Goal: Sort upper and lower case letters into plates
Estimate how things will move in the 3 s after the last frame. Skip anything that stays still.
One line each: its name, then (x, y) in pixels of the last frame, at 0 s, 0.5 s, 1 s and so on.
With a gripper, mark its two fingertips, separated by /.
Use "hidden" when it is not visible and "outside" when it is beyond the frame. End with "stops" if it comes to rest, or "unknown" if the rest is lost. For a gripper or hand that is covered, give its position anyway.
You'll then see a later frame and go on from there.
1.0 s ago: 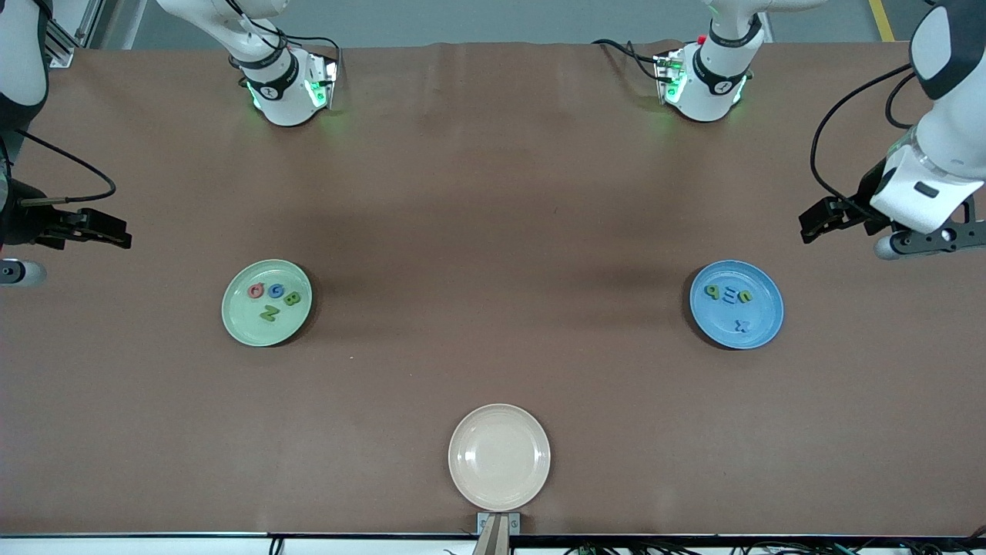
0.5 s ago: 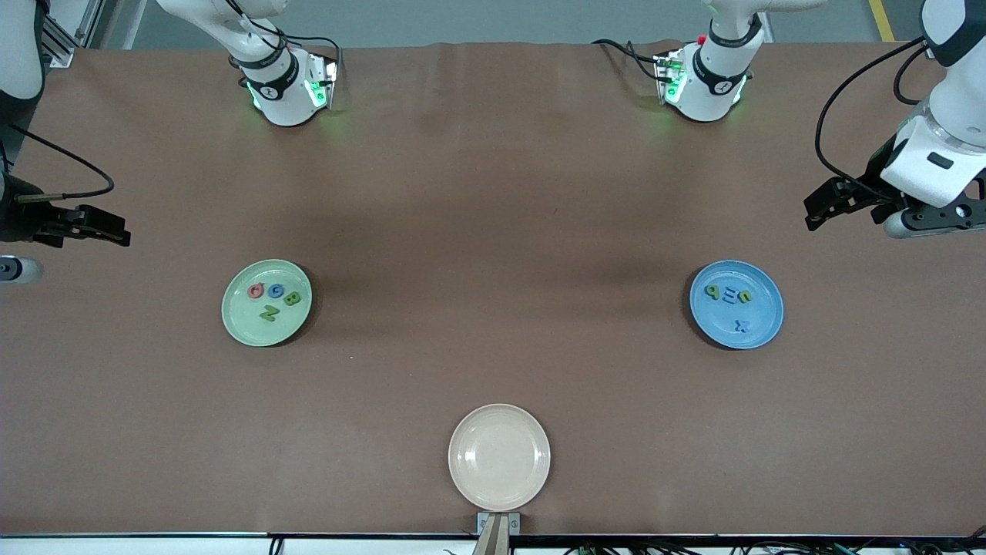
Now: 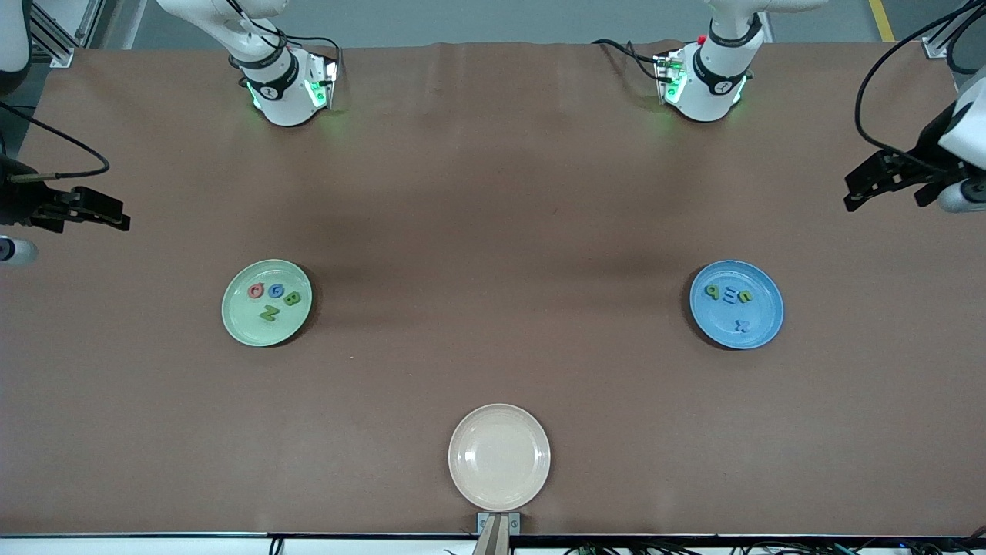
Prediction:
robot's left gripper: (848, 208)/(913, 203) (880, 190)/(947, 186) (868, 192)/(933, 190) (860, 218)/(925, 217) (859, 218)/(924, 217) (869, 217)/(935, 215) (875, 214)/(942, 212)
robot's right gripper: (66, 227)/(126, 225) (58, 206)/(120, 204) (56, 190)/(118, 188) (52, 183)/(114, 181) (48, 180)/(111, 178) (36, 170)/(101, 167) (28, 159)/(93, 156)

